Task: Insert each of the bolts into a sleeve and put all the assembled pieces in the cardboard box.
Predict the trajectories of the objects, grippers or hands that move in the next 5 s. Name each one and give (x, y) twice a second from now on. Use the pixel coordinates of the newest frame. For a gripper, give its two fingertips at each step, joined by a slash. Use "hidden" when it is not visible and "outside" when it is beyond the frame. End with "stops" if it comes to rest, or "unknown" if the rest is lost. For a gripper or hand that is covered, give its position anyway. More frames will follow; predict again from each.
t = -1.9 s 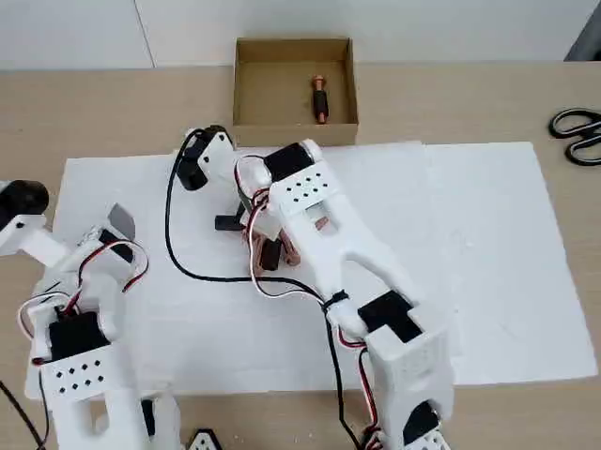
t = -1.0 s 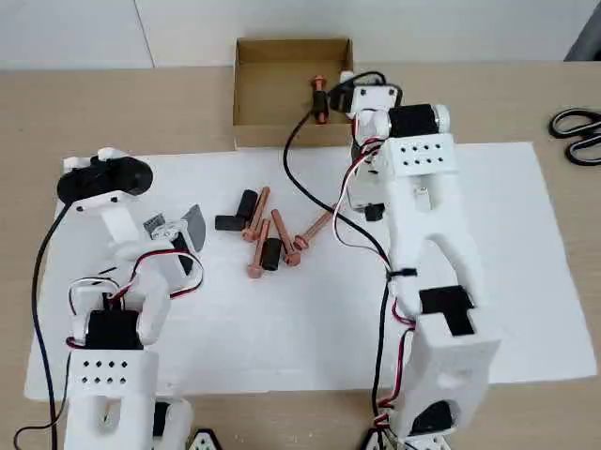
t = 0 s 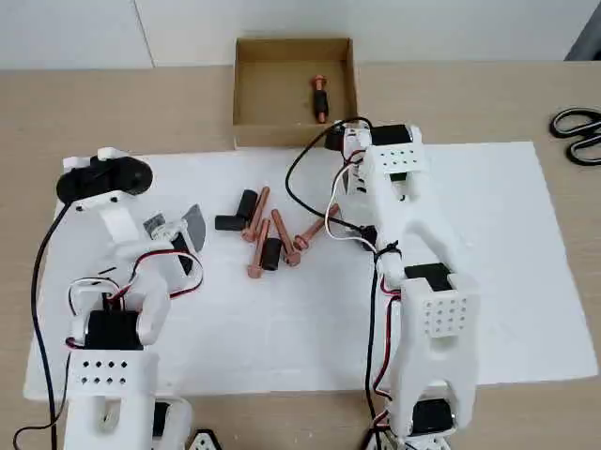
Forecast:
copper bolt: (316, 227) (316, 227) (316, 227) (316, 227) (316, 227) (316, 227) (316, 227) (316, 227) (316, 227) (313, 217) (263, 170)
left gripper: (161, 216)/(197, 205) (161, 216)/(197, 205) (161, 216)/(197, 205) (161, 216)/(197, 205) (158, 213)/(196, 203) (175, 203)/(217, 196) (227, 204)/(264, 206) (293, 216)/(320, 229) (305, 220)/(327, 233) (307, 215)/(317, 223) (257, 170)/(270, 174)
right gripper: (346, 187)/(373, 183) (346, 187)/(369, 184) (348, 189)/(365, 187) (348, 189)/(365, 187) (355, 175)/(373, 173) (379, 160)/(397, 161) (428, 162)/(446, 165) (486, 172)/(504, 177) stops

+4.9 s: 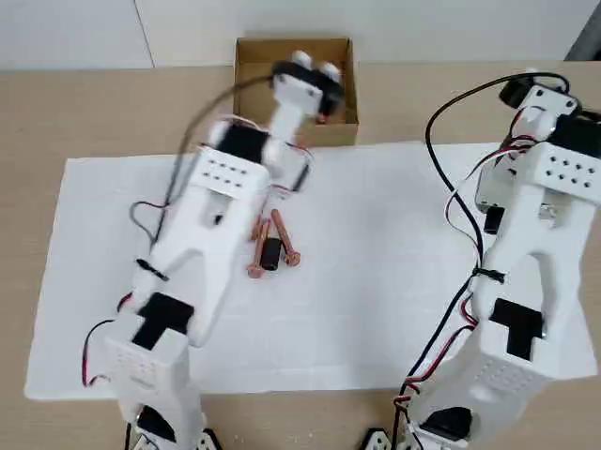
copper bolt: (285, 175) (175, 151) (178, 165) hidden hidden hidden (198, 256) stops
left gripper: (280, 174)/(292, 179) (167, 153)/(181, 153) (167, 164)/(177, 174) (179, 211)/(185, 222) (189, 249)/(192, 260) (189, 249)/(193, 263) (176, 230)/(190, 250) (142, 199)/(177, 195) (136, 202)/(162, 177) (137, 213)/(164, 187) (164, 242)/(190, 217)

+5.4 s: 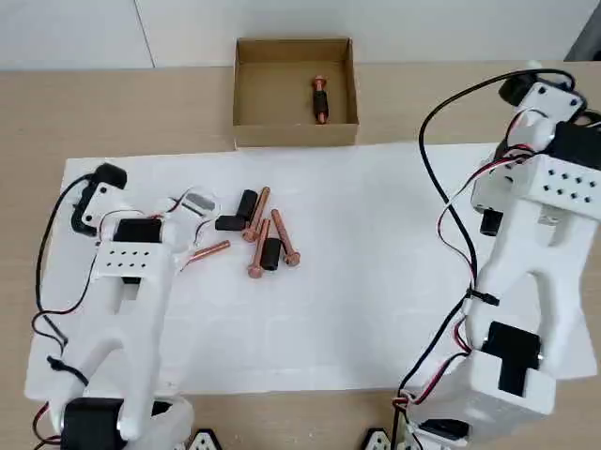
left gripper: (173, 252)/(201, 228) (179, 266)/(206, 242) (183, 265)/(203, 246) (183, 262)/(201, 244) (181, 260)/(200, 241) (178, 258)/(199, 237) (173, 257)/(195, 235) (168, 259)/(190, 236) (171, 262)/(191, 240) (174, 262)/(188, 246) (175, 261)/(185, 251)

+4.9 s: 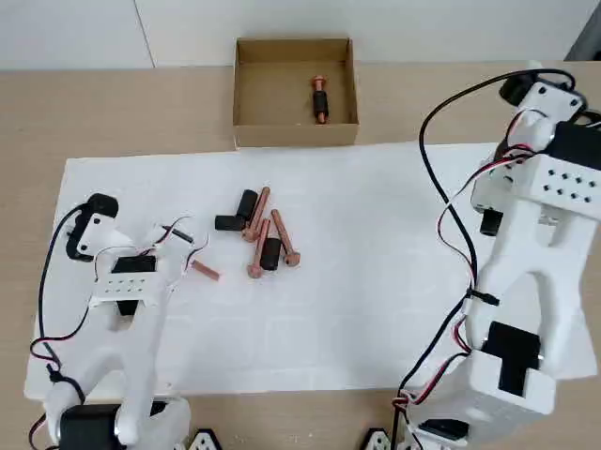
copper bolt: (191, 262) (185, 262) (179, 262) (176, 265) (185, 276) (185, 276) (189, 275) (184, 252) (177, 228) (166, 207) (159, 201)
left gripper: (176, 262)/(185, 250) (173, 259)/(184, 252) (171, 256)/(183, 254) (172, 255)/(185, 258) (183, 262)/(195, 267) (184, 261)/(196, 265) (187, 261)/(199, 264) (182, 237)/(194, 241) (175, 212)/(188, 216) (162, 190)/(176, 192) (152, 183)/(167, 182)
right gripper: (485, 173)/(502, 179) (485, 173)/(502, 179) (485, 173)/(502, 179) (485, 173)/(502, 179) (485, 173)/(502, 179) (485, 173)/(502, 179) (485, 173)/(502, 179) (462, 168)/(481, 173) (437, 163)/(456, 166) (407, 170)/(427, 169) (371, 198)/(392, 193)

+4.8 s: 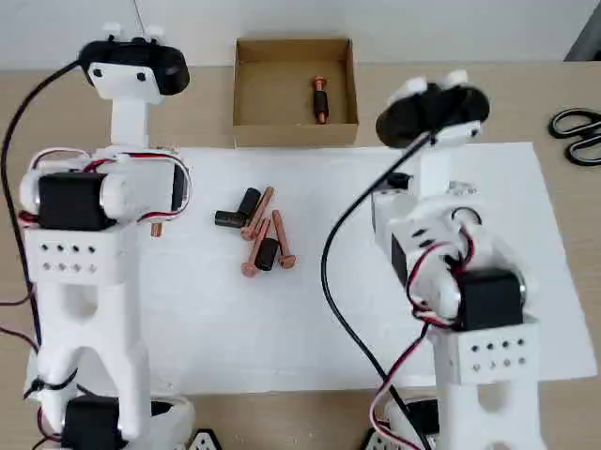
copper bolt: (158, 201) (161, 202) (171, 198) (203, 176) (235, 154) (253, 164) (268, 181) (283, 198) (288, 204) (290, 206) (293, 209)
black sleeve: (398, 181) (358, 220) (325, 251) (319, 251) (314, 251) (311, 252) (309, 254) (307, 255) (305, 256) stops
left gripper: (151, 182)/(166, 182) (153, 184)/(168, 183) (161, 182)/(176, 181) (194, 166)/(210, 166) (227, 150)/(245, 151) (246, 161)/(264, 162) (261, 179)/(279, 180) (276, 197)/(295, 198) (281, 203)/(299, 204) (283, 205)/(302, 207) (285, 208)/(304, 209)
right gripper: (387, 182)/(408, 178) (348, 221)/(368, 215) (315, 253)/(334, 243) (308, 252)/(328, 242) (302, 251)/(321, 240) (299, 253)/(318, 241) (297, 255)/(316, 243) (295, 256)/(314, 244) (294, 258)/(313, 246) stops

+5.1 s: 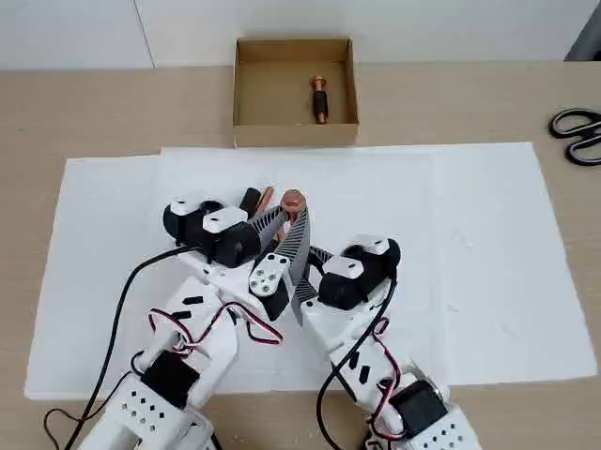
copper bolt: (293, 209) (296, 220) (298, 230) (297, 240) (302, 243) (302, 252) (328, 248) (375, 224) (385, 208) hidden hidden
black sleeve: (302, 259) hidden hidden hidden (301, 256) (302, 259) (329, 253) (374, 230) (375, 173) (355, 86) (348, 68)
left gripper: (285, 208)/(304, 210) (288, 219)/(306, 221) (290, 230)/(309, 232) (288, 239)/(307, 242) (288, 240)/(323, 246) (237, 222)/(269, 225) (183, 227)/(220, 226) (140, 252)/(185, 248) (127, 260)/(172, 254) (130, 272)/(176, 267) (131, 272)/(177, 268)
right gripper: (291, 261)/(311, 248) (291, 261)/(311, 248) (291, 261)/(311, 248) (290, 261)/(310, 248) (291, 260)/(311, 247) (290, 260)/(311, 248) (316, 251)/(338, 241) (362, 224)/(384, 219) (363, 168)/(385, 163) (344, 81)/(365, 77) (338, 63)/(357, 59)

